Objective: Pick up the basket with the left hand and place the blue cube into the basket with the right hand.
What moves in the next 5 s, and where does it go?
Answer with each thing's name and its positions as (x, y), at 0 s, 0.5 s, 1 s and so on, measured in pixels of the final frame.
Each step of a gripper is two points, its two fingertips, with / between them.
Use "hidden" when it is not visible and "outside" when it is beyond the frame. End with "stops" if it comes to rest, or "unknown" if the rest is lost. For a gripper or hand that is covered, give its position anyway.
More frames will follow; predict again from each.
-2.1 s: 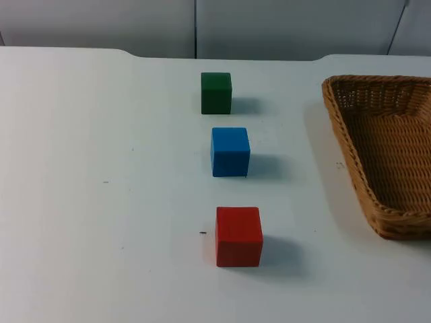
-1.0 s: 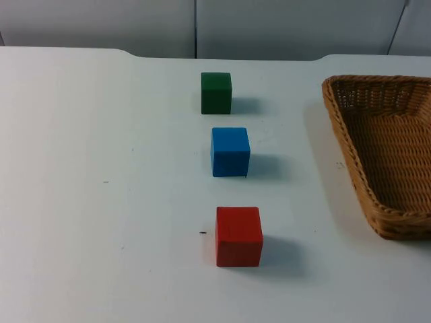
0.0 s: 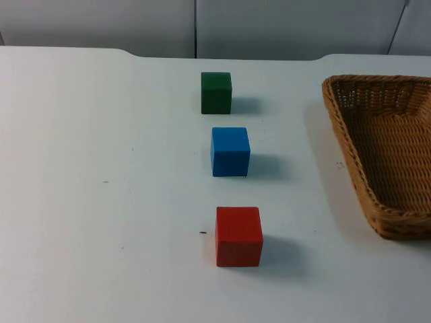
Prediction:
wicker basket: (414, 155) (414, 155) (414, 155) (414, 155) (414, 155) (414, 155) (414, 155) (419, 159) (411, 130) (390, 79) (342, 45)
robot's left gripper: outside outside (248, 63)/(298, 50) (320, 115)/(372, 108) (335, 144)/(386, 139) (326, 155)/(374, 151) (345, 158)/(386, 156) (347, 178)/(379, 176) (368, 151)/(376, 149) (343, 50)/(353, 48) (255, 74)/(264, 70)

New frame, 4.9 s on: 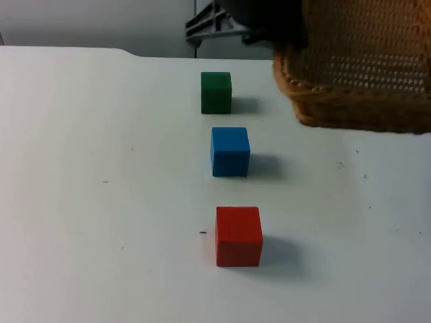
wicker basket: (374, 37) (215, 79) (121, 101) (64, 155) (62, 149) (62, 149) (62, 149) (46, 155) (42, 159) stops
robot's left gripper: (291, 47)/(300, 44) (138, 91)/(146, 88) (30, 114)/(39, 110) outside outside outside outside outside outside stops
robot's right gripper: outside outside outside outside outside outside outside (279, 8)/(337, 21) (203, 97)/(260, 105) (214, 123)/(268, 134) (210, 137)/(261, 143)

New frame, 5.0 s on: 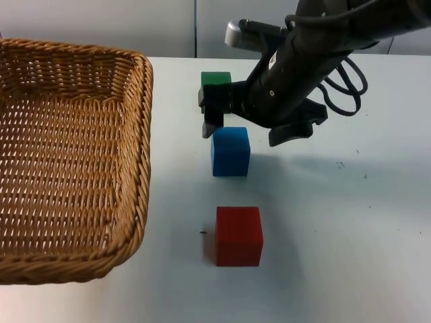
blue cube: (230, 152) (230, 152) (239, 151) (246, 55) (173, 10) (105, 46) (76, 113) (72, 139) (69, 135) (69, 131) (70, 129)
robot's right gripper: (210, 137)/(261, 143) (209, 144)/(256, 148) (218, 151)/(248, 153) (222, 90)/(253, 92) outside (30, 68)/(74, 51) (35, 122)/(75, 105) (41, 148)/(78, 130) (19, 124)/(83, 94) (30, 57)/(100, 21) (130, 44)/outside

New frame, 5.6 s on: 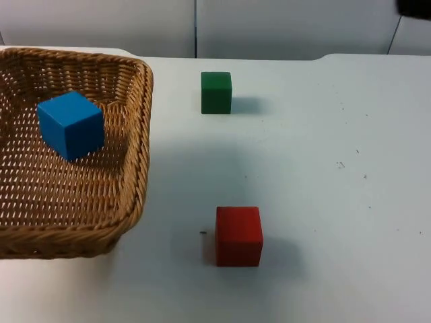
wicker basket: (47, 153) (61, 161) (66, 167) (70, 172) stops
blue cube: (71, 126) (78, 138) (81, 144) (83, 150) stops
robot's left gripper: outside outside outside outside outside/(5, 187) outside/(15, 174) outside outside stops

